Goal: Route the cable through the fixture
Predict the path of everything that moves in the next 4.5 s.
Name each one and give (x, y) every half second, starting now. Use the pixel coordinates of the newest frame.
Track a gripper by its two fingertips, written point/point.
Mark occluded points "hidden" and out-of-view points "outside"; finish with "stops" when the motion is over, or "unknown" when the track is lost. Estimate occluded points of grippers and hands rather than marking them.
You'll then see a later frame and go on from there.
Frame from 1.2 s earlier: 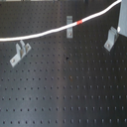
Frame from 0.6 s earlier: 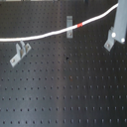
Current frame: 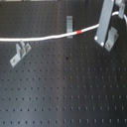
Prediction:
white cable with red band: (68, 35) (75, 35) (74, 30) (75, 27) (74, 29) (73, 30) (72, 30) (71, 30) (69, 30) (68, 30)
robot gripper: (121, 18)/(123, 15) (110, 18)/(112, 15) (106, 15)/(108, 13) (109, 19)/(111, 16) (109, 21)/(110, 19) (108, 23)/(109, 20) (107, 25)/(109, 22) (105, 26)/(106, 23) (102, 26)/(103, 24) (99, 27)/(101, 24)

